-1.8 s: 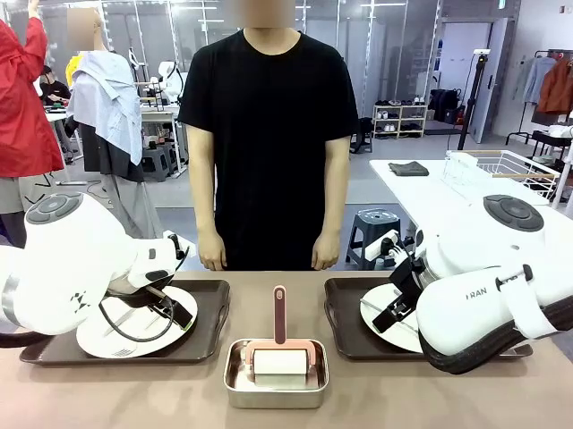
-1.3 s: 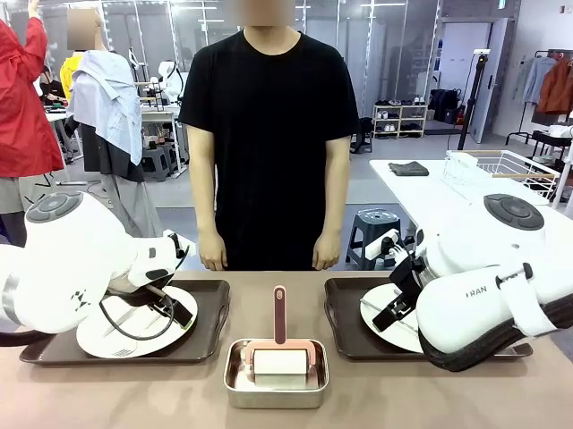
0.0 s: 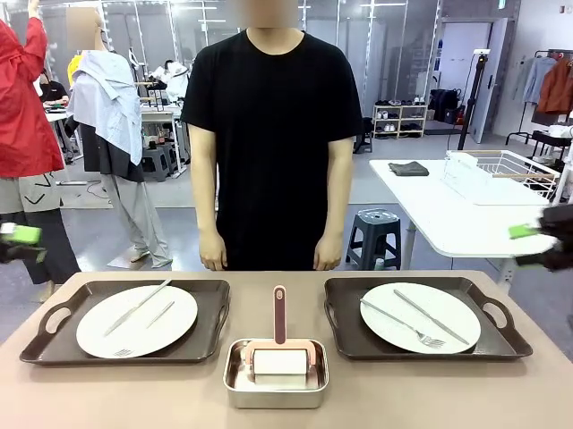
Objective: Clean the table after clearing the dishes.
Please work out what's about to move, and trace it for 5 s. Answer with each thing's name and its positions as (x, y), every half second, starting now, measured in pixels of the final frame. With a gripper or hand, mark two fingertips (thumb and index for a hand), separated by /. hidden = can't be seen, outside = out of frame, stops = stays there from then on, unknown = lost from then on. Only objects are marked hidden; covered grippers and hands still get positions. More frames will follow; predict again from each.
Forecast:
dark brown tray: (133, 323) (133, 323) (133, 323) (133, 323) (190, 294) (248, 266) (313, 234) (391, 198) (415, 195) (424, 190) (427, 188)
white plate: (137, 322) (137, 322) (137, 322) (137, 322) (193, 292) (250, 263) (313, 231) (389, 196) (410, 192) (421, 188) (424, 186)
silver knife: (137, 307) (137, 307) (137, 307) (137, 307) (189, 282) (241, 257) (301, 229) (381, 198) (406, 194) (418, 189) (420, 187)
silver fork: (143, 330) (143, 330) (143, 330) (143, 330) (202, 298) (261, 265) (325, 231) (398, 195) (415, 191) (426, 186) (430, 185)
hand on the left: (226, 265)/(219, 271) (179, 265)/(172, 270) (132, 265)/(124, 270) (85, 265)/(77, 270) (138, 257)/(131, 265) (191, 249)/(184, 260) (261, 236)/(255, 248) (383, 210)/(379, 220) (432, 210)/(428, 219) (441, 197)/(439, 206) (434, 192)/(430, 200)
hand on the right: (314, 265)/(320, 271) (292, 266)/(298, 273) (271, 267)/(277, 276) (249, 267)/(256, 278) (274, 249)/(282, 257) (298, 230)/(307, 236) (326, 209)/(335, 211) (358, 181)/(365, 180) outside outside outside
robot's left gripper: (49, 239)/(53, 253) outside outside outside outside outside outside outside outside (56, 199)/(46, 200) (153, 216)/(150, 202)
robot's right gripper: (501, 259)/(496, 232) outside outside stops

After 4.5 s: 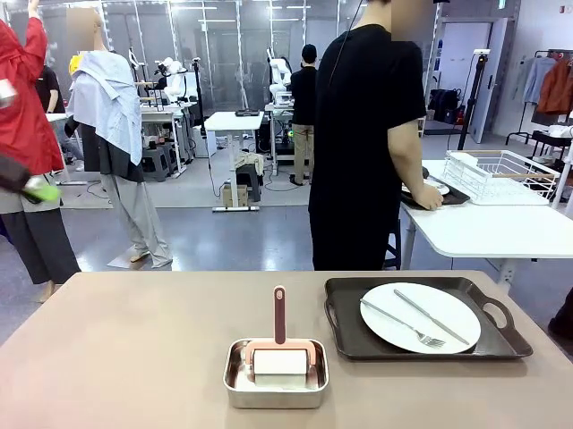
silver knife: (418, 189) (420, 187) (420, 186) (421, 185) (423, 173) (423, 141) (422, 129) (422, 133) (418, 137) (447, 126) (464, 155)
dark grey cloth: (409, 169) (409, 169) (406, 165) (402, 161) (406, 148) (422, 135) (426, 133) (423, 136) (418, 140) hidden (397, 141)
hand on the left: (441, 197)/(439, 206) (434, 192)/(430, 200) (432, 187)/(427, 194) (429, 183)/(424, 189) (435, 172)/(430, 179) (430, 145)/(426, 153) (419, 128)/(417, 139) (417, 130)/(415, 139) (412, 135)/(411, 143) (444, 131)/(445, 137) (469, 144)/(467, 154)
robot's left gripper: (56, 199)/(46, 200) (153, 216)/(150, 202) (183, 240)/(184, 222) (182, 241)/(183, 223) (225, 256)/(230, 237) (259, 267)/(265, 250) (272, 272)/(277, 256) (279, 288)/(282, 274) (285, 304)/(288, 292) (285, 314)/(289, 304) (283, 321)/(287, 311)

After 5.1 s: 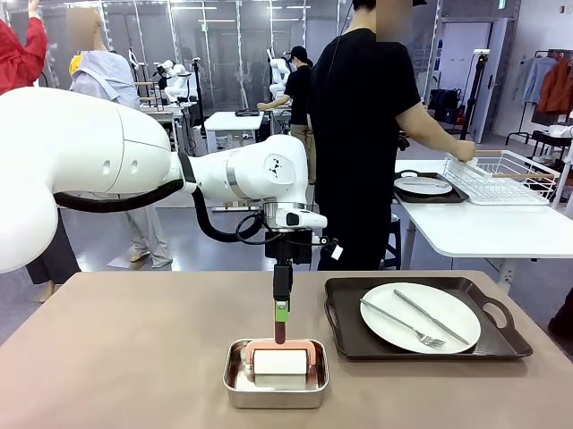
pink lint roller: (280, 341) (280, 341) (280, 341) (280, 339) (269, 316) (220, 269) (203, 283) (206, 288) (210, 294) (207, 304) (193, 319)
silver fork: (430, 185) (430, 185) (430, 185) (428, 162) (424, 146) (420, 138) (430, 132) (444, 129) (458, 126) (468, 132) (466, 153)
dark grey cloth: (397, 141) hidden hidden hidden (420, 145) (419, 140) (422, 137) (412, 141) (403, 144) (399, 146) (400, 149)
hand on the left: (474, 147)/(470, 158) (432, 173)/(434, 179) (414, 185)/(420, 188) (421, 156)/(422, 163) (420, 137)/(418, 146) (417, 132)/(415, 141) (428, 128)/(427, 136) (442, 128)/(442, 135) (456, 128)/(457, 134) (469, 133)/(469, 140) (468, 143)/(466, 152)
robot's left gripper: (283, 321)/(287, 312) (283, 324)/(286, 315) (282, 326)/(283, 321) (282, 324)/(282, 322) (279, 294)/(278, 291) (214, 242)/(207, 241) (202, 258)/(194, 258) (199, 257)/(191, 257) (203, 271)/(195, 274) (196, 285)/(191, 290) (182, 301)/(177, 306)

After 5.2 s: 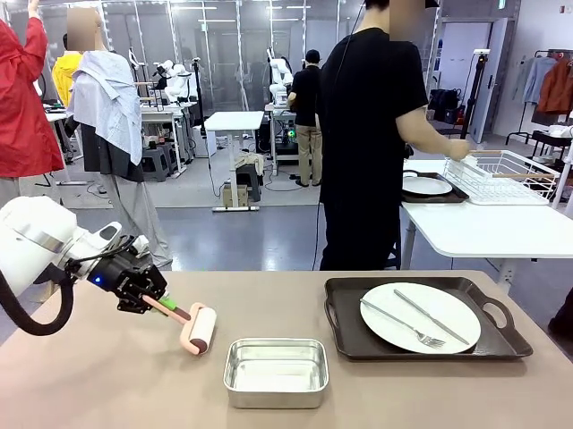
pink lint roller: (188, 324) (161, 327) (122, 328) (86, 330) (50, 332) (37, 314) (39, 281) (37, 283) (43, 278) (144, 236) (216, 267)
white plate: (424, 186) (424, 185) (418, 172) (425, 155) (432, 138) (435, 130) (436, 129) (478, 121) (523, 130) (523, 154) (524, 161)
dark grey cloth: (400, 150) (397, 153) (420, 147) (430, 133) (439, 120) (445, 113) (448, 111) (436, 129) (422, 144) (409, 159) (405, 161)
hand on the left: (468, 147)/(465, 156) (441, 186)/(430, 196) (433, 170)/(426, 180) (431, 153)/(425, 163) (430, 137)/(425, 146) (429, 130)/(424, 139) (428, 130)/(424, 139) (465, 124)/(459, 133) (522, 126)/(518, 135) (539, 136)/(531, 151) (530, 142)/(523, 155)
hand on the right: outside outside (411, 137)/(420, 143) (420, 131)/(436, 133) (429, 125)/(453, 122) (434, 121)/(460, 117) (436, 119)/(461, 114) (429, 124)/(442, 127) outside outside outside
robot's left gripper: (174, 308)/(169, 313) (144, 314)/(140, 320) (105, 315)/(101, 321) (69, 314)/(63, 319) (39, 314)/(31, 318) (24, 281)/(14, 284) (29, 261)/(20, 262) (28, 265)/(18, 267) (29, 264)/(20, 266) (126, 213)/(121, 210) (216, 248)/(217, 243)

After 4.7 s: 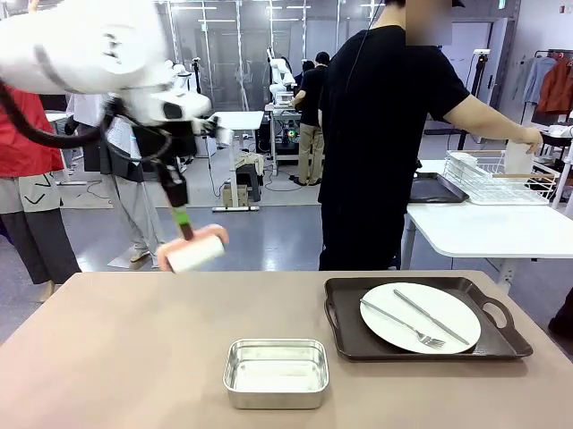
pink lint roller: (191, 238) (234, 287) (233, 288) (258, 314) (269, 329) (274, 339) (276, 344) stops
hand on the left: (538, 137)/(531, 152) (525, 145)/(518, 156) (393, 188)/(394, 196) (371, 207)/(378, 212) (367, 215)/(376, 218) (370, 215)/(378, 218) (335, 217)/(341, 221) (277, 219)/(281, 225) (238, 232)/(236, 238) (241, 246)/(237, 252) (253, 259)/(249, 265)
hand on the right: outside outside outside (398, 161)/(409, 156) (396, 164)/(405, 160) outside outside (363, 217)/(368, 219) (341, 235)/(346, 239) (333, 253)/(337, 259) (337, 263)/(342, 270)
robot's left gripper: (173, 216)/(170, 212) (227, 264)/(229, 260) (227, 266)/(229, 261) (256, 291)/(258, 286) (268, 309)/(270, 305) (275, 319)/(275, 315) (278, 326)/(278, 323) (277, 323)/(277, 312) (273, 301)/(273, 287) stops

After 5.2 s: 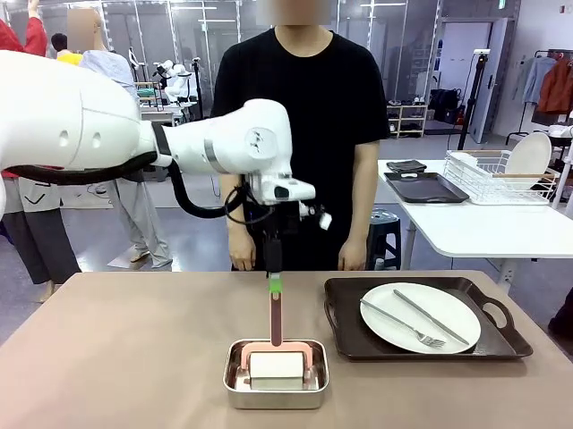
dark brown tray: (423, 319) (423, 319) (423, 319) (423, 319) (423, 319) (423, 319) (423, 319) (423, 319) (419, 305) (410, 269) (402, 233)
white plate: (420, 318) (420, 318) (420, 318) (420, 318) (420, 318) (420, 318) (420, 318) (420, 318) (417, 303) (411, 266) (405, 229)
silver knife: (431, 317) (431, 317) (431, 317) (431, 317) (431, 317) (431, 317) (431, 317) (431, 317) (427, 302) (416, 265) (406, 227)
silver fork: (404, 324) (404, 324) (404, 324) (404, 324) (404, 324) (404, 324) (404, 324) (404, 324) (404, 309) (404, 272) (405, 235)
hand on the left: (253, 265)/(249, 271) (214, 266)/(208, 273) (219, 266)/(213, 273) (225, 266)/(219, 273) (229, 266)/(224, 273) (230, 266)/(225, 273) (241, 268)/(235, 275) (294, 276)/(289, 289) (330, 274)/(325, 289) (342, 256)/(335, 267) (354, 239)/(344, 246)
hand on the right: (339, 266)/(346, 272) (313, 266)/(319, 272) (316, 266)/(321, 272) (318, 266)/(324, 272) (321, 266)/(326, 272) (320, 266)/(325, 272) (331, 267)/(337, 272) (416, 269)/(426, 275) (454, 260)/(466, 264) (422, 232)/(432, 233) (390, 204)/(398, 202)
robot's left gripper: (276, 290)/(274, 277) (212, 193)/(199, 204) (68, 208)/(59, 235) outside outside outside stops

